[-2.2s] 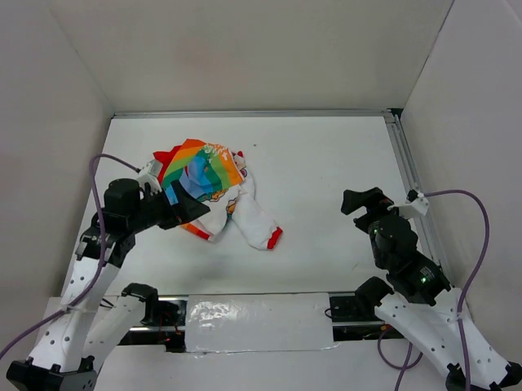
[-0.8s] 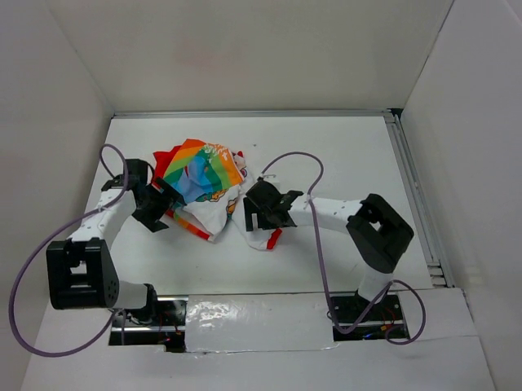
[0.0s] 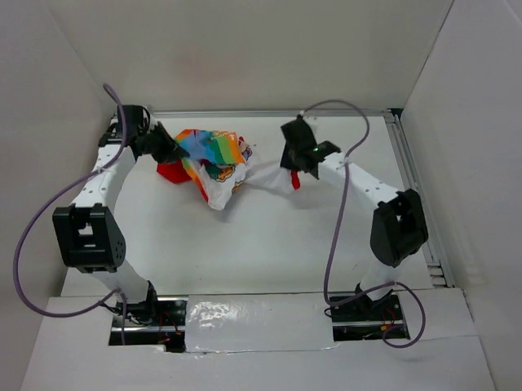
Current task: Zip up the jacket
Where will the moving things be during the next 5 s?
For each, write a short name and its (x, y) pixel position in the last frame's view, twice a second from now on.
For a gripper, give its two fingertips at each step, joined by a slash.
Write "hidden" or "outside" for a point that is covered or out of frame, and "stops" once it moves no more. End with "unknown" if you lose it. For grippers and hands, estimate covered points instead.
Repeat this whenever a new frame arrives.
rainbow and white jacket with red hood: (223, 165) (250, 161) (261, 214) (260, 218) (260, 218) (260, 191) (266, 148) (267, 146) (254, 194) stops
robot's left gripper: (187, 154)/(187, 154) (198, 187)/(198, 187) (208, 243)/(226, 233) (198, 203)/(222, 189) (215, 179)/(237, 171) (241, 171)/(241, 171) (183, 97)/(183, 97) (200, 107)/(200, 107) (223, 161)/(245, 155) (202, 178)/(226, 170) (190, 242)/(213, 229)
robot's right gripper: (287, 163)/(287, 163) (362, 121)/(362, 121) (318, 187)/(340, 201) (303, 211)/(324, 226) (303, 190)/(325, 204) (309, 185)/(309, 185) (358, 119)/(358, 119) (350, 128)/(350, 128) (289, 172)/(313, 173) (307, 201)/(332, 206) (246, 225)/(270, 221)

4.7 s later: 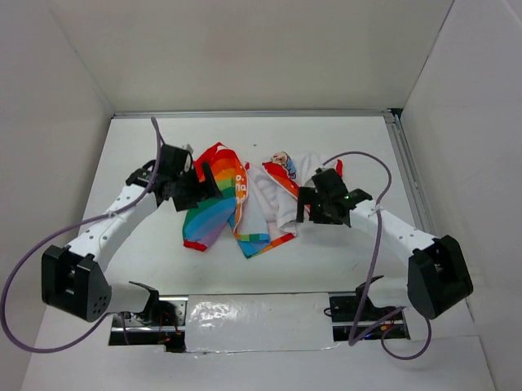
rainbow and white jacket with red hood: (254, 197) (254, 197) (254, 198) (252, 203) (249, 206) (249, 206) (248, 202) (247, 182) stops
robot's left gripper: (198, 205)/(221, 196) (188, 242)/(209, 227) (183, 227)/(201, 209) (171, 209)/(187, 190) (163, 197)/(181, 179) (216, 226)/(237, 216) (220, 238)/(241, 226) (202, 204)/(223, 193) (203, 221)/(225, 212) stops
robot's right gripper: (297, 219)/(323, 220) (223, 228)/(247, 224) (226, 227)/(226, 227) (262, 231)/(262, 231) (283, 214)/(305, 225) (319, 212)/(344, 220) (310, 204)/(330, 208) (283, 229)/(295, 228) (302, 201)/(321, 202) (301, 206)/(311, 206) (293, 221)/(298, 221)

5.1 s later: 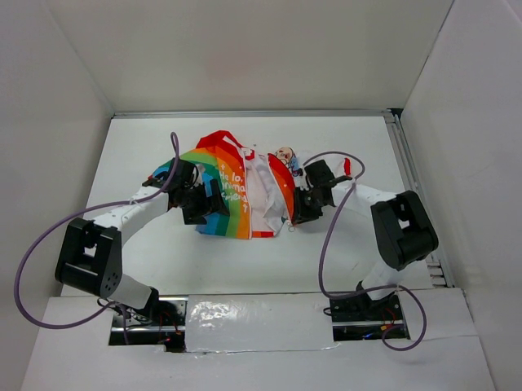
robot's left gripper: (207, 222)/(228, 214) (206, 223)/(227, 215) (205, 222)/(227, 214) (204, 223)/(226, 215) (203, 223)/(225, 215) (207, 225)/(230, 218) (223, 225)/(248, 221) (228, 231)/(252, 228) (230, 231)/(242, 230) (230, 232)/(252, 230) (233, 230)/(256, 229)
robot's right gripper: (292, 222)/(298, 222) (286, 221)/(295, 222) (289, 211)/(304, 212) (290, 218)/(303, 218) (291, 215)/(296, 215) (292, 217)/(292, 217) (292, 214)/(292, 214) (294, 215)/(294, 215) (298, 217)/(298, 217) stops

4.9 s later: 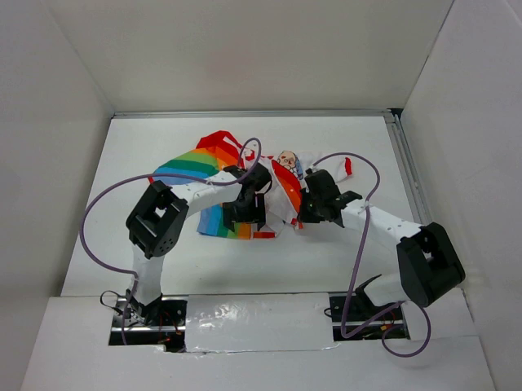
rainbow and white jacket with red hood: (248, 183) (248, 183) (249, 183) (250, 184) (251, 188) (257, 198) (259, 203) stops
robot's left gripper: (233, 230)/(257, 228) (231, 231)/(251, 229) (234, 231)/(249, 229) (243, 227)/(244, 227) (252, 226)/(253, 226) (261, 218)/(262, 218) (263, 228)/(264, 228) (258, 240)/(265, 239) (261, 249)/(265, 249) (255, 248)/(266, 248) (263, 247)/(263, 247)
robot's right gripper: (299, 218)/(299, 218) (299, 218)/(299, 218) (302, 218)/(302, 218) (307, 218)/(307, 218) (297, 217)/(297, 217) (279, 217)/(279, 217) (269, 224)/(269, 224) (269, 232)/(269, 232) stops

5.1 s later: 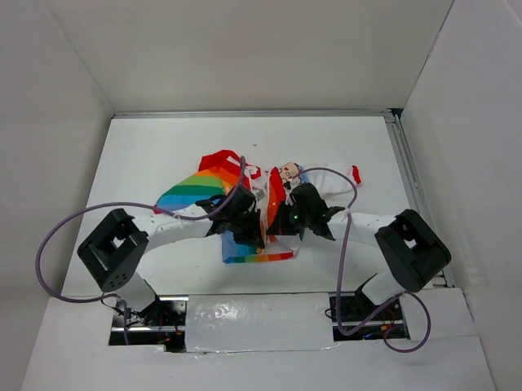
rainbow and white jacket with red hood: (258, 204) (259, 205) (261, 209) (260, 212) (258, 214) (258, 214) (258, 214) (261, 214) (262, 217) stops
robot's left gripper: (263, 246)/(263, 246) (261, 211)/(261, 211) (263, 210)/(263, 210) (263, 219)/(263, 219) (246, 260)/(258, 259) (247, 259)/(261, 258) (259, 256)/(259, 256) (266, 222)/(266, 222) (265, 218)/(265, 218) stops
robot's right gripper: (268, 232)/(268, 232) (273, 218)/(273, 218) (273, 217)/(273, 217) (285, 211)/(285, 211) (298, 219)/(298, 219) (298, 219)/(298, 219) (296, 219)/(296, 219) (284, 218)/(284, 218) (277, 219)/(277, 219) (272, 223)/(272, 223) (272, 223)/(272, 223)

